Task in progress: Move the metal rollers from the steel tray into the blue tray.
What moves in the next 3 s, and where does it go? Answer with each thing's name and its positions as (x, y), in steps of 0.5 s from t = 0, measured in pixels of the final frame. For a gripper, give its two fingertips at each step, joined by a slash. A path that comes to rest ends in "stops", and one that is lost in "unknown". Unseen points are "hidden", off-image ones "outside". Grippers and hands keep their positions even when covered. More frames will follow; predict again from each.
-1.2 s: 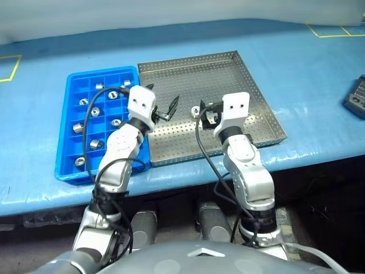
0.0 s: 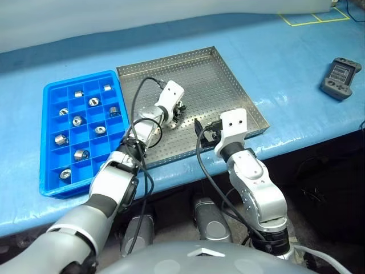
shiny metal roller: (176, 116) (132, 100) (130, 123) (135, 131) (138, 133) stops
left gripper: (171, 114)/(180, 118) (128, 98)/(141, 100) (126, 119)/(139, 123) (122, 113)/(143, 120) (115, 109)/(142, 117) (107, 120)/(134, 123) (103, 128)/(130, 128)
right gripper: (195, 119)/(224, 115) (176, 121)/(202, 113) (172, 123)/(197, 113) (173, 123)/(198, 114) (174, 124)/(198, 115) (175, 127)/(198, 116) (176, 130)/(199, 117)

